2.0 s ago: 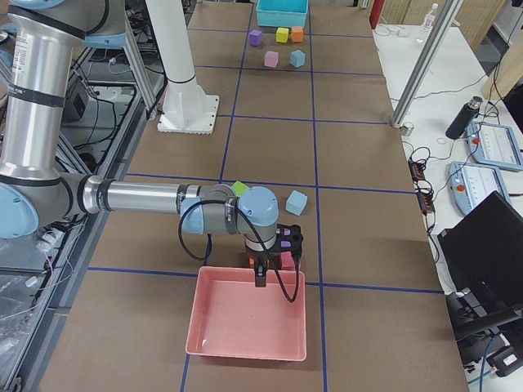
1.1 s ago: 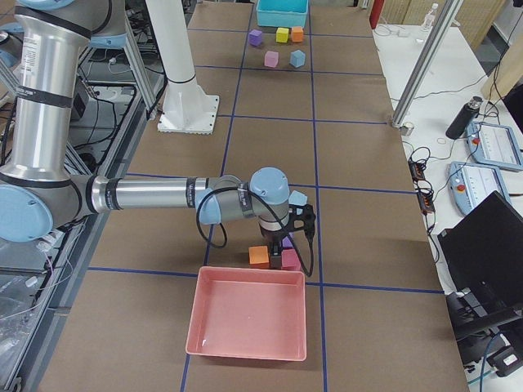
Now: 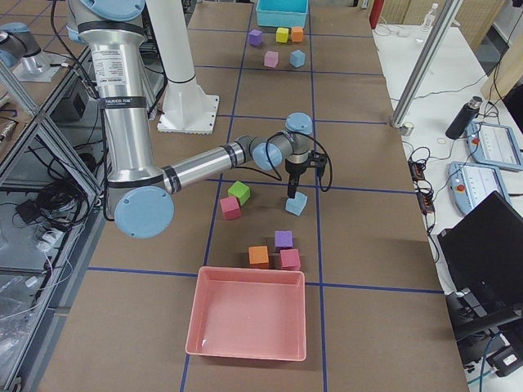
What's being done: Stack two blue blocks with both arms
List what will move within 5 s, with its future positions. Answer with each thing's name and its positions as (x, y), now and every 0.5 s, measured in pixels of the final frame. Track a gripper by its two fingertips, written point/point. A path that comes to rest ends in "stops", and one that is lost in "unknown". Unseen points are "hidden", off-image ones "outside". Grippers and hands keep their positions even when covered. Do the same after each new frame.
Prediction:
light blue block: (297, 203) (297, 203) (297, 201) (301, 184) (305, 167) (299, 141) (291, 130) (283, 121) (277, 114) stops
robot's right gripper: (296, 180)/(292, 197) (296, 185)/(293, 203) (298, 195)/(295, 213) (299, 197)/(297, 209) (305, 161)/(305, 173) (293, 123)/(294, 132) (280, 106)/(280, 113) (277, 109)/(277, 116) (277, 111)/(277, 118) (277, 111)/(278, 118) (283, 96)/(283, 108)

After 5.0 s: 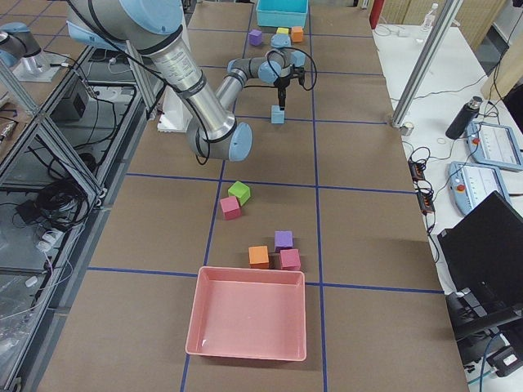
robot's left gripper: outside outside (311, 4)/(307, 9) (308, 22)/(304, 29) (305, 38)/(300, 46) (308, 46)/(299, 52) (307, 48)/(297, 54) (304, 52)/(294, 57) (302, 57)/(292, 62) (300, 59)/(293, 63) (302, 64)/(298, 68)
robot's right gripper: (281, 98)/(282, 110) (309, 88)/(308, 103) (327, 132)/(333, 150) (306, 221)/(318, 245) (281, 252)/(287, 281) (279, 253)/(285, 282) (279, 253)/(285, 282) (279, 255)/(285, 283) (278, 255)/(285, 284) (279, 255)/(285, 283) (276, 258)/(281, 288)

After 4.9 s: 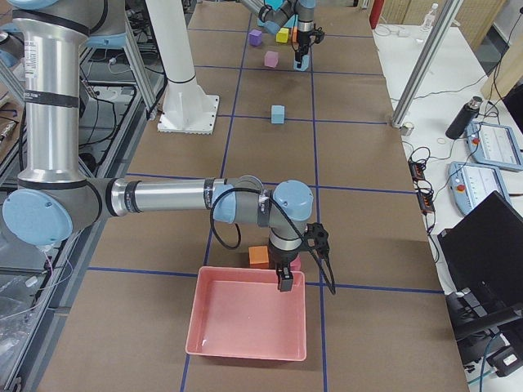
light blue block: (302, 62) (291, 76) (281, 91) (275, 101) (276, 102) stops
robot's left gripper: (302, 63)/(298, 67) (292, 78)/(291, 83) (278, 91)/(279, 97) (274, 100)/(275, 107) (274, 101)/(275, 108) (276, 101)/(277, 108) (278, 104)/(279, 111) (277, 103)/(278, 110) (278, 103)/(279, 110) (278, 99)/(280, 110) (286, 78)/(287, 88)

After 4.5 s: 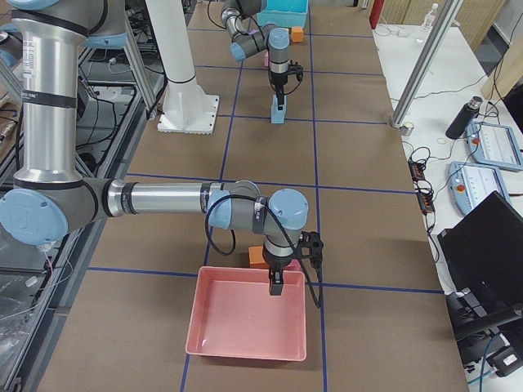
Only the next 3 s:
robot's left gripper: (278, 98)/(280, 109) (287, 75)/(288, 85) (301, 40)/(297, 48) (304, 8)/(297, 15) outside outside outside

